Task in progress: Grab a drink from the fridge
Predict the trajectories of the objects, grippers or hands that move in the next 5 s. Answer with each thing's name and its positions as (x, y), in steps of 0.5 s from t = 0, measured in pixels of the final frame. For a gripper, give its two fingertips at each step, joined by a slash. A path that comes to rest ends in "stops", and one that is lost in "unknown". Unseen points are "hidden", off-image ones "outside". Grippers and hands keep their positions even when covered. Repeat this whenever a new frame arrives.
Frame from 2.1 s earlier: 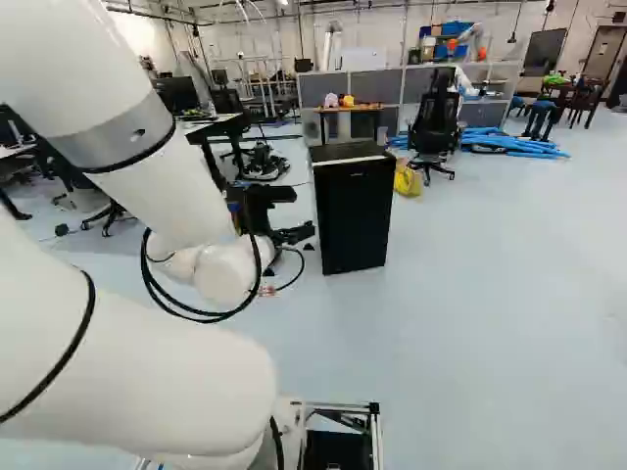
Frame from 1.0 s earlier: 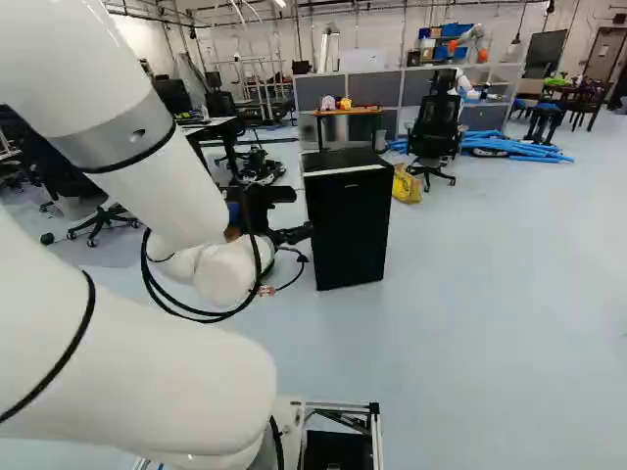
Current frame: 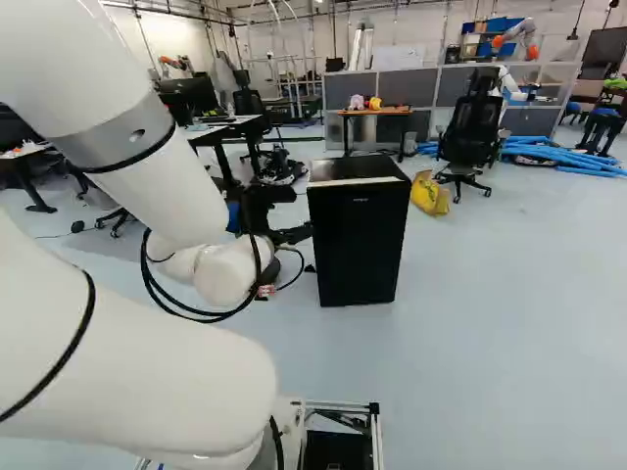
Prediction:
black mini fridge door: (359, 244) (361, 253) (362, 261) (363, 269) stops
black gripper with orange fingertips: (312, 224)/(263, 221) (312, 224)/(263, 221) (312, 224)/(263, 221) (312, 224)/(263, 221) (312, 224)/(263, 221) (312, 223)/(263, 218) (313, 222)/(269, 214) (318, 224)/(278, 213) (321, 225)/(284, 213) (320, 224)/(286, 212) (322, 227)/(291, 215)

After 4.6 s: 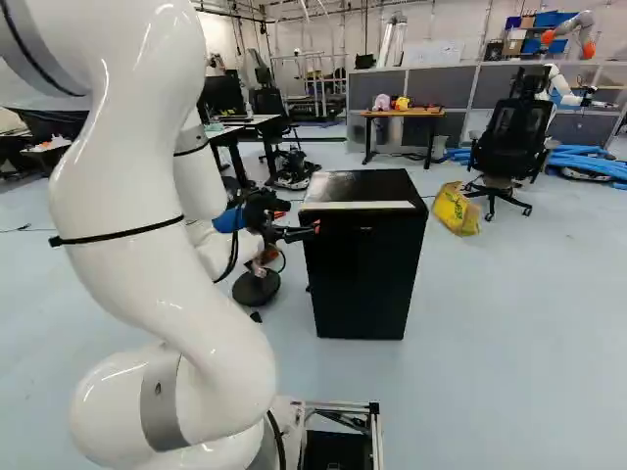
black mini fridge door: (362, 273) (362, 273) (362, 273) (362, 273) (362, 276) (364, 281) (365, 285) stops
black gripper with orange fingertips: (319, 224)/(286, 212) (323, 227)/(293, 215) (327, 230)/(298, 217) (329, 231)/(301, 215) (331, 235)/(303, 219) (331, 244)/(304, 225) (330, 251)/(305, 231) (332, 252)/(308, 231) stops

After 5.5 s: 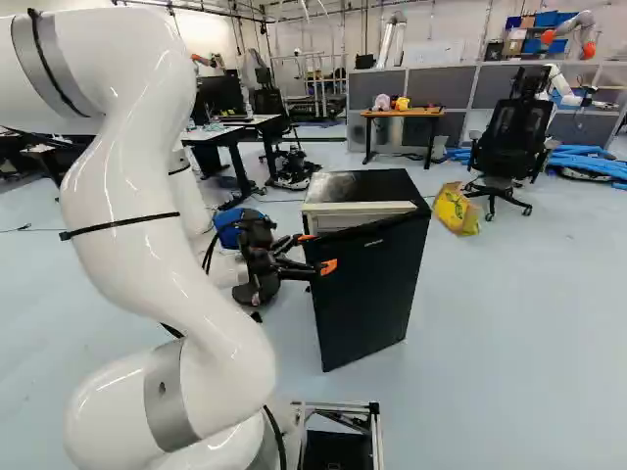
black mini fridge door: (367, 290) (370, 295) (373, 301) (377, 306) (382, 311) (390, 316) (398, 319) (408, 322) (426, 323) (444, 324) (454, 322)
black gripper with orange fingertips: (337, 261)/(316, 237) (340, 274)/(322, 244) (343, 289)/(333, 254) (347, 305)/(346, 262) (352, 316)/(359, 268) (361, 319)/(377, 273) (368, 325)/(394, 281) (377, 330)/(413, 288) (397, 327)/(441, 289) (416, 324)/(468, 290) (436, 320)/(481, 284)

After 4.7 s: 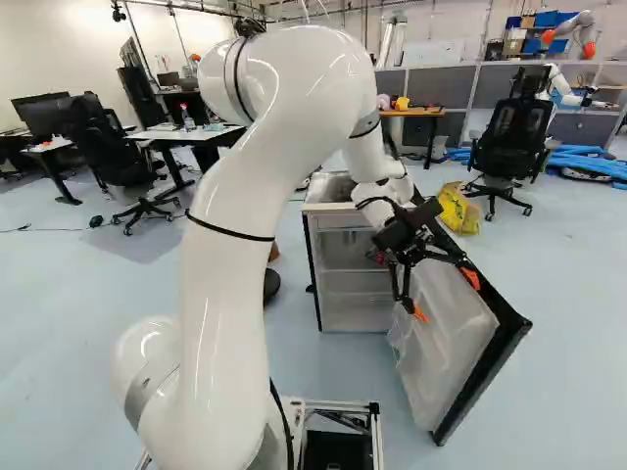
black gripper with orange fingertips: (427, 321)/(479, 289) (442, 320)/(483, 281) (457, 319)/(486, 273) (466, 309)/(477, 260) (463, 293)/(455, 244) (448, 280)/(424, 236) (427, 270)/(392, 237) (409, 261)/(366, 240) (390, 254)/(344, 244) (381, 252)/(335, 247) (380, 254)/(336, 251)

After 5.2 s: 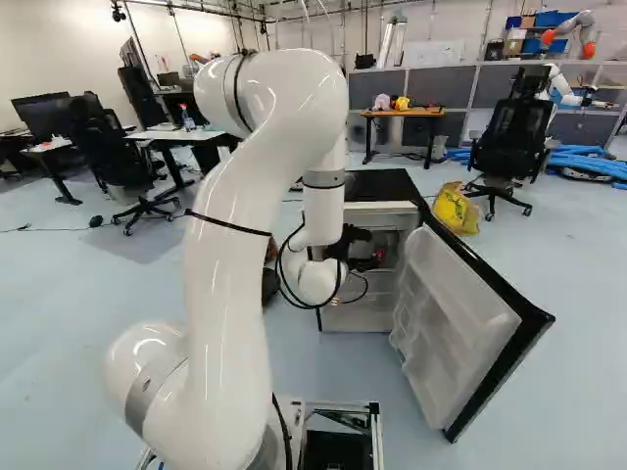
black gripper with orange fingertips: (379, 256)/(337, 253) (377, 263)/(337, 260) (375, 270)/(337, 267) (375, 273)/(338, 270) (378, 273)/(342, 270) (382, 271)/(349, 269) (386, 267)/(354, 264) (390, 261)/(359, 259) (391, 258)/(361, 256) (391, 256)/(365, 255) (385, 256)/(371, 255)

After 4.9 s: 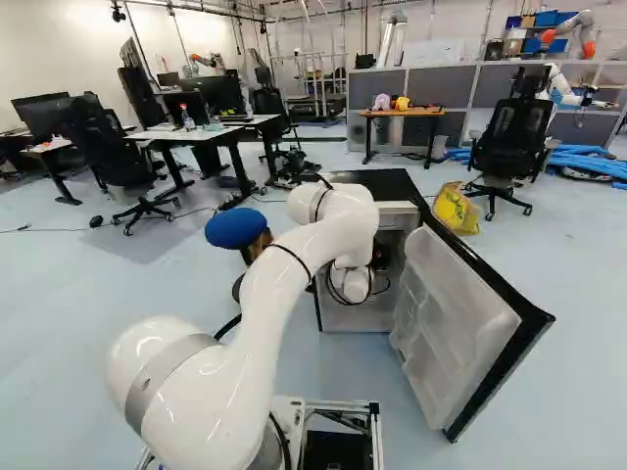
red soda can: (378, 254) (377, 254) (377, 255) (375, 255) (370, 255) (363, 255) (352, 256) (343, 251) (341, 244) (339, 239) (338, 234)
black gripper with orange fingertips: (385, 256)/(370, 255) (383, 256)/(371, 255) (383, 257)/(371, 256) (382, 257)/(369, 256) (377, 257)/(363, 256) (370, 257)/(355, 256) (361, 257)/(344, 256) (353, 252)/(335, 251) (351, 245)/(332, 244) (350, 240)/(329, 239) (350, 234)/(327, 233)

